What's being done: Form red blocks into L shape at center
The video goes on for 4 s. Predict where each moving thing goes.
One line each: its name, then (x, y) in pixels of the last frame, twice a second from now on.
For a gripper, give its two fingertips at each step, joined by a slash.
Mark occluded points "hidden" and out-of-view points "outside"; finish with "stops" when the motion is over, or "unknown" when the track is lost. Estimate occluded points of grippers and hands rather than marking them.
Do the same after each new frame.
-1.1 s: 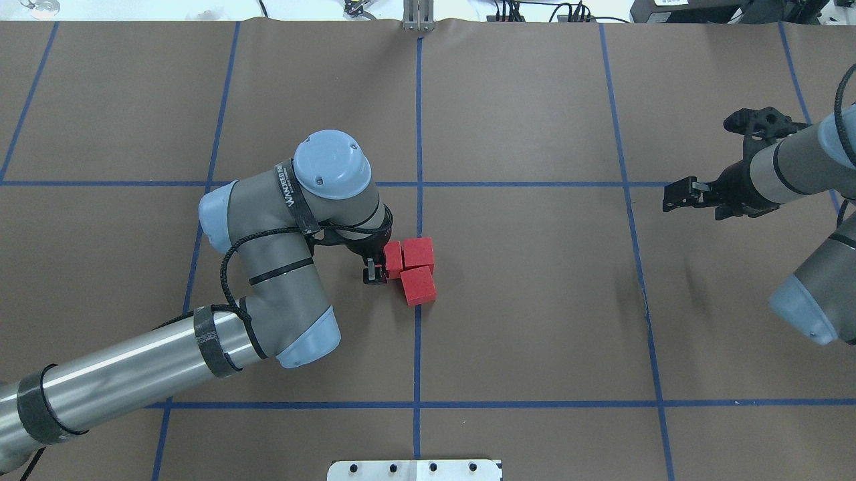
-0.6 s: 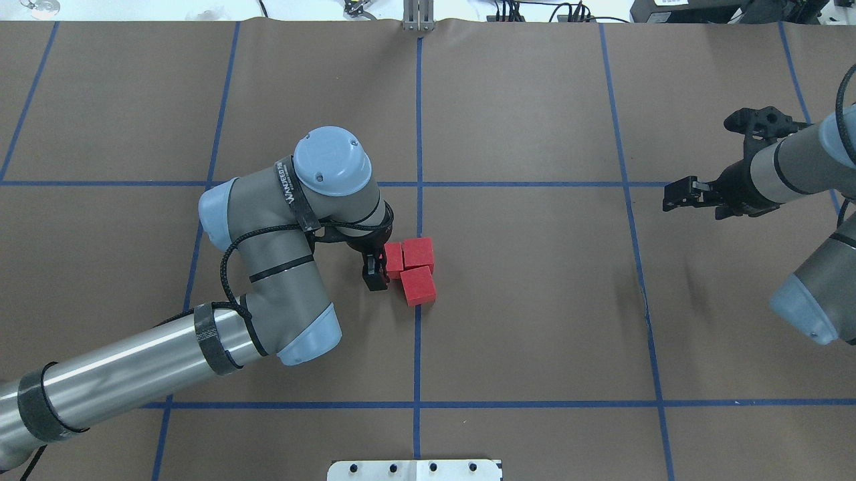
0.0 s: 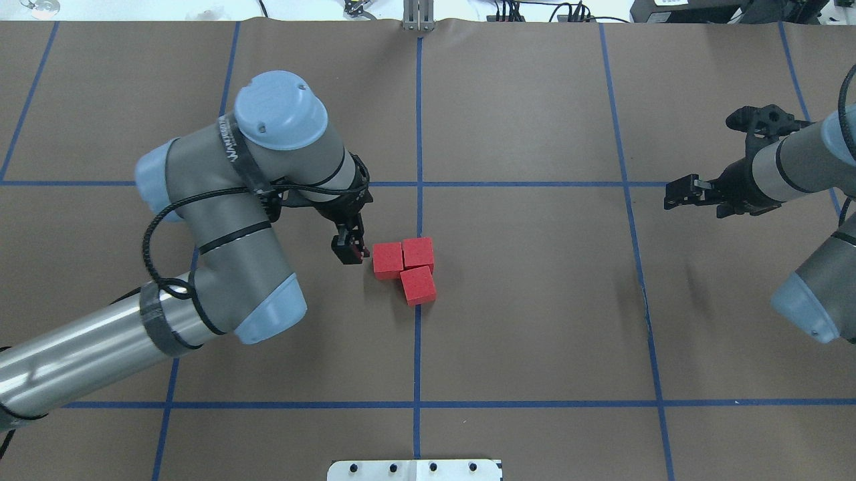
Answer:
robot's left gripper: (365, 256)/(368, 206) (229, 292)/(261, 241) (64, 281)/(120, 244) outside outside outside outside stops
robot's right gripper: (668, 205)/(717, 212) (687, 194)/(736, 203) (757, 180)/(807, 190) (848, 202)/outside outside outside outside outside outside

